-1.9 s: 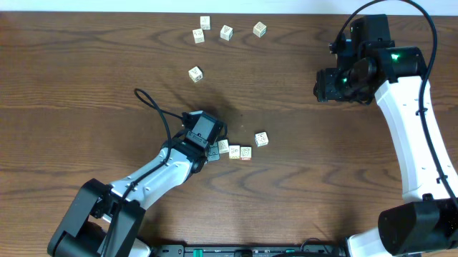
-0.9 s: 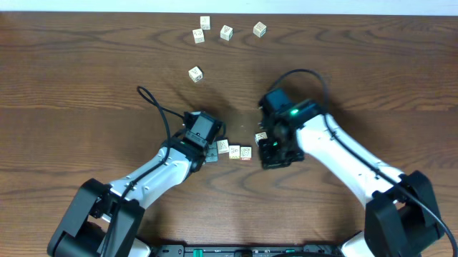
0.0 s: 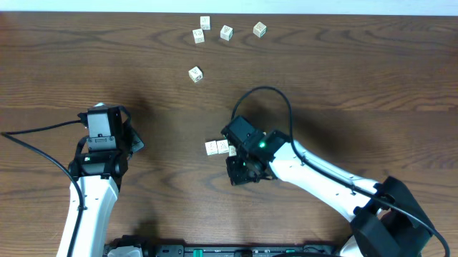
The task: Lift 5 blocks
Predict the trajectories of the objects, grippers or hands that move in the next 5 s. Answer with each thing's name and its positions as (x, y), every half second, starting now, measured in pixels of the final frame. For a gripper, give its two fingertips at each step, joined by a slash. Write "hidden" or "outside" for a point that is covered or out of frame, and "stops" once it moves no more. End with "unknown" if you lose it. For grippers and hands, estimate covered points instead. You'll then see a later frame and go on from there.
robot's right gripper: (238, 176)/(238, 176) (238, 177)/(238, 177) (236, 168)/(236, 168) (235, 167)/(235, 167) (234, 164)/(234, 164) (233, 160)/(233, 160) (237, 153)/(237, 153) (233, 166)/(233, 166) (239, 169)/(239, 169) (251, 160)/(251, 160) (253, 155)/(253, 155)

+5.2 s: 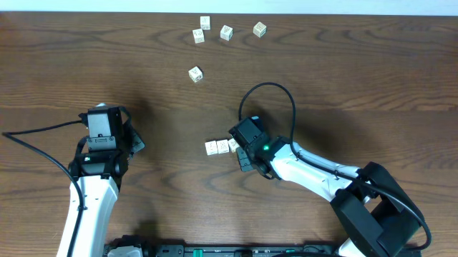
robot's left gripper: (121, 138)/(123, 137) (121, 138)/(123, 137) (122, 137)/(123, 137) (149, 135)/(150, 134) (177, 143)/(178, 143) (195, 144)/(196, 144) (202, 145)/(203, 145) (197, 147)/(198, 146) (201, 146)/(202, 146) (208, 149)/(208, 149) (207, 149)/(208, 149)
robot's right gripper: (252, 153)/(252, 153) (249, 150)/(249, 150) (256, 158)/(256, 158) (275, 141)/(275, 141) (290, 128)/(290, 128) (281, 130)/(281, 130) (276, 131)/(276, 131) (275, 134)/(275, 134) (275, 133)/(275, 133) (270, 134)/(270, 134) (263, 139)/(263, 139)

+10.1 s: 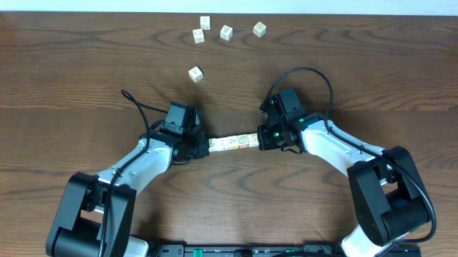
white wooden picture block: (213, 145) (214, 145) (216, 143) (216, 143) (216, 143) (216, 141) (216, 139) stops
white wooden picture block: (223, 143) (224, 143) (225, 142) (225, 141) (225, 141) (225, 139) (225, 138) (225, 136) stops
wooden block with yellow side: (233, 142) (234, 142) (235, 141) (235, 138) (235, 139) (234, 138) (234, 136) (234, 135) stops
wooden block with red letter: (243, 141) (244, 141) (245, 138) (244, 136) (244, 137) (244, 136) (244, 134) (244, 133) (245, 132) stops
white wooden picture block: (253, 140) (254, 139) (255, 136) (254, 134) (253, 135) (254, 134) (254, 133) (254, 132) (255, 130) stops
robot's right gripper: (259, 139)/(259, 139) (260, 139)/(260, 139) (260, 136)/(260, 136) (259, 133)/(259, 133) (259, 134)/(259, 134) (258, 133)/(258, 133) (258, 132)/(258, 132) (259, 132)/(259, 132) (260, 129)/(260, 129) stops

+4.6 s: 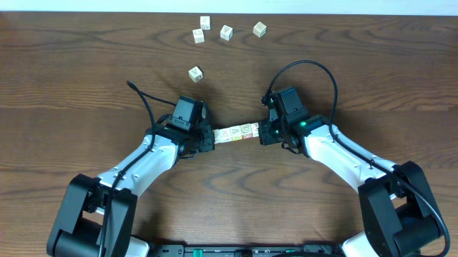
white wooden picture block: (217, 136) (217, 136) (218, 129) (218, 128) (218, 128) (218, 125) (218, 124) (218, 121) stops
white wooden picture block: (225, 135) (226, 133) (227, 128) (228, 128) (228, 127) (229, 124) (228, 123) (228, 120) stops
wooden block with yellow side: (235, 133) (236, 131) (238, 127) (238, 127) (238, 126) (240, 124) (239, 121) stops
wooden block with red letter: (246, 131) (246, 129) (249, 126) (249, 126) (249, 124) (251, 124) (251, 121) stops
white wooden picture block: (256, 129) (256, 127) (259, 125) (260, 125) (260, 124) (262, 123) (261, 119) stops
robot's left gripper: (209, 139)/(210, 139) (209, 138)/(210, 138) (210, 131)/(211, 131) (210, 130)/(211, 130) (211, 130)/(212, 130) (211, 126)/(212, 126) (211, 125)/(212, 125) (210, 122)/(211, 122) stops
robot's right gripper: (261, 129)/(261, 129) (262, 126)/(262, 126) (264, 125)/(264, 125) (265, 125)/(265, 125) (265, 123)/(265, 123) (266, 123)/(266, 123) (266, 119)/(266, 119) stops

